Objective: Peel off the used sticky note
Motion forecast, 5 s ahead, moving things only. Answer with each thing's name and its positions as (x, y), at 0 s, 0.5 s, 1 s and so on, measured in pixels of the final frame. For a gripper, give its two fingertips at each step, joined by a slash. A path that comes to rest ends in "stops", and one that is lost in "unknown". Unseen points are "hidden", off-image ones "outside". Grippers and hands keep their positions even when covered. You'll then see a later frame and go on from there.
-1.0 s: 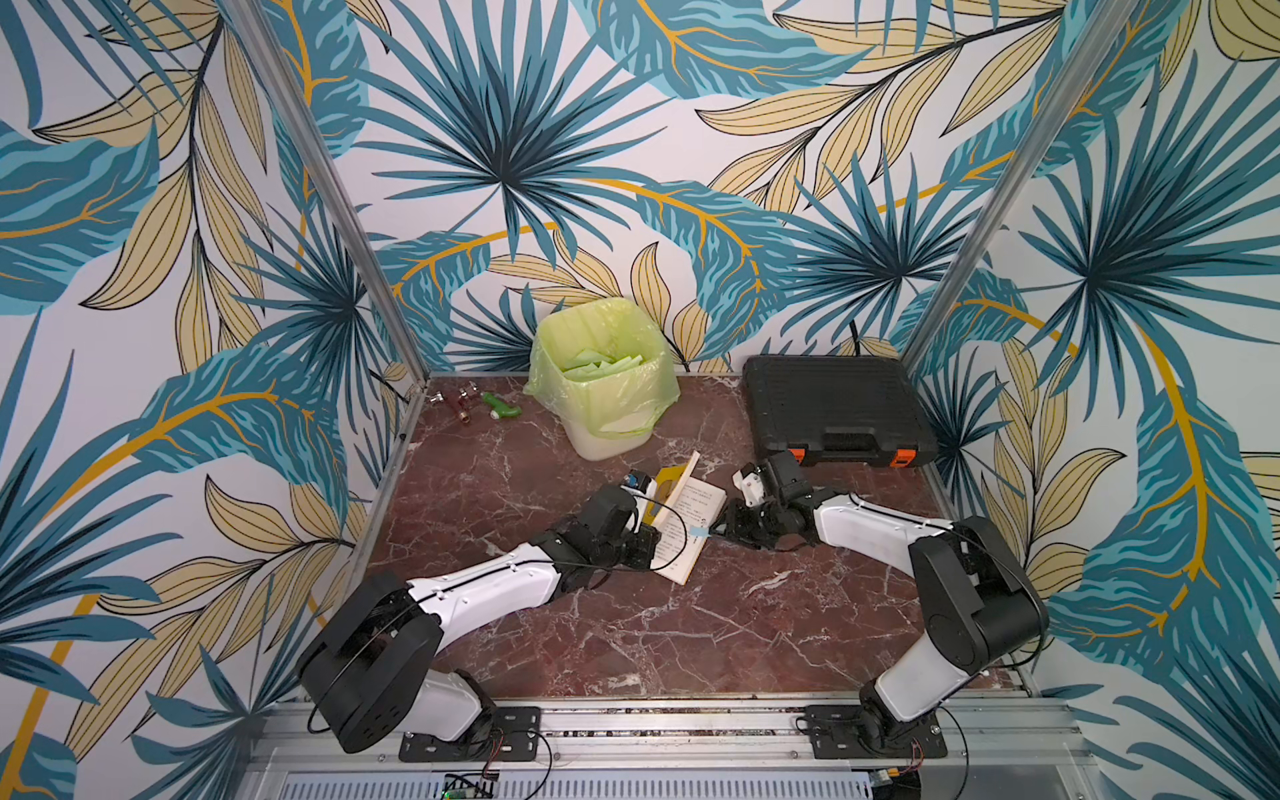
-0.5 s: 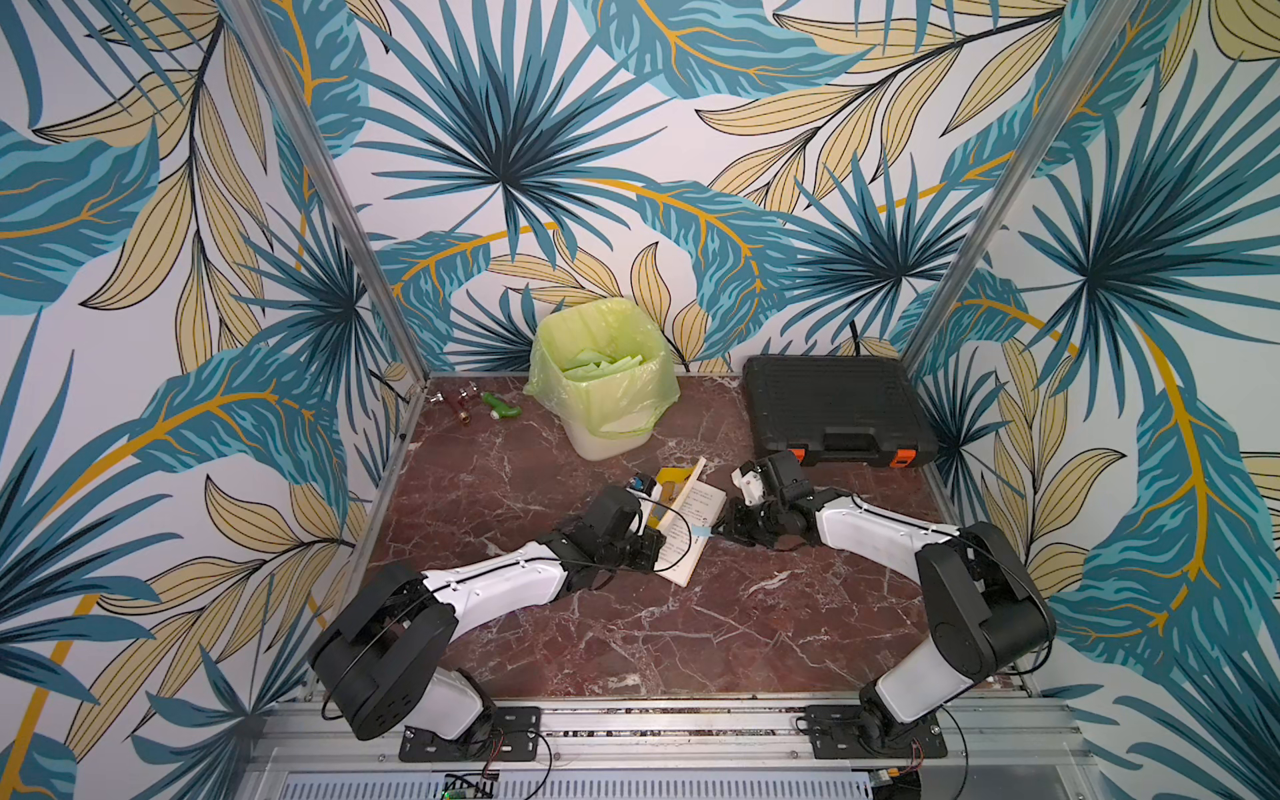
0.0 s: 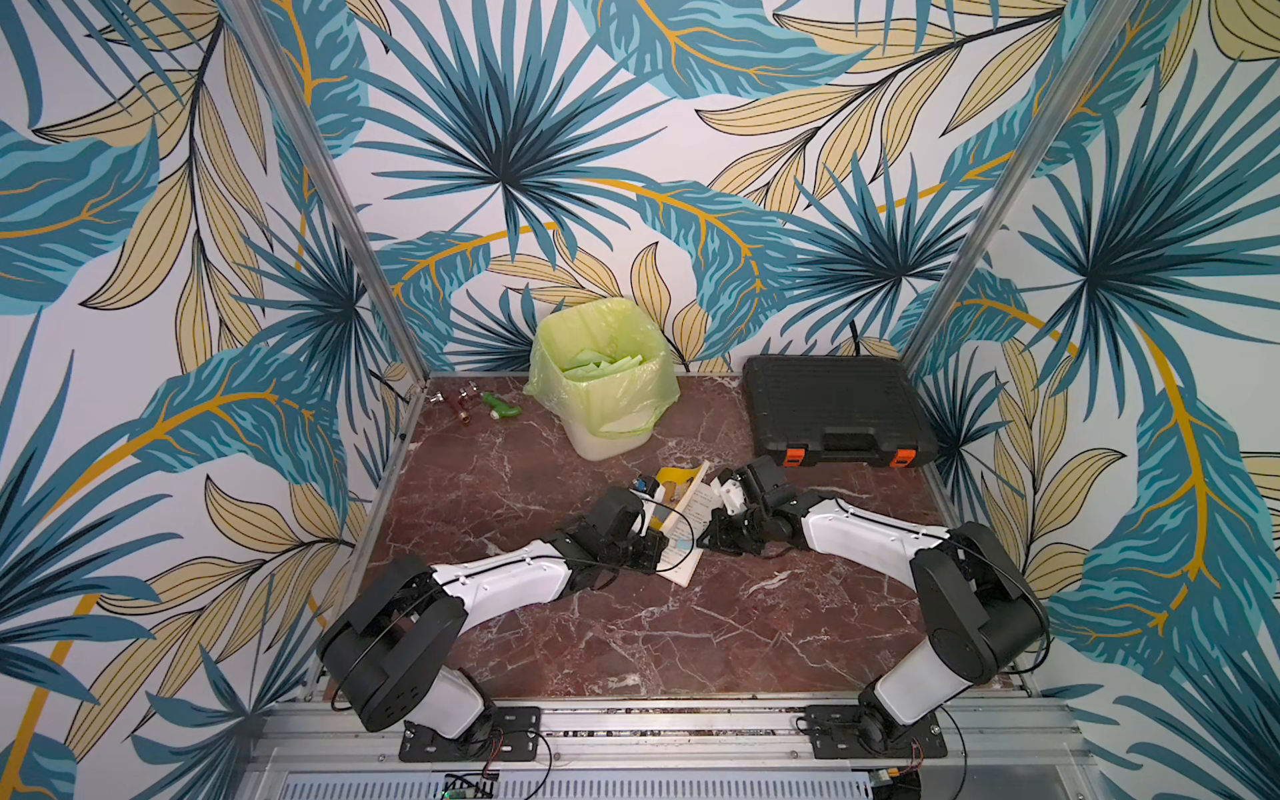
light blue sticky note: (694, 536) (703, 509) (668, 370) (630, 332) hidden hidden hidden hidden hidden hidden hidden
robot's left gripper: (662, 540)/(666, 542) (663, 540)/(668, 541) (663, 539)/(668, 541) (663, 538)/(667, 539) (662, 537)/(667, 539) (668, 537)/(673, 539) (683, 538)/(687, 538) (655, 516)/(690, 524) (532, 463)/(585, 473) (484, 478)/(536, 481) (491, 478)/(541, 483)
robot's right gripper: (699, 543)/(699, 543) (721, 516)/(721, 516) (681, 377)/(681, 377) (640, 335)/(640, 335) (640, 340)/(655, 341) (715, 386)/(738, 389) (761, 449)/(790, 456) (797, 466)/(845, 478) (809, 478)/(860, 483) (806, 471)/(857, 473) (805, 471)/(855, 474)

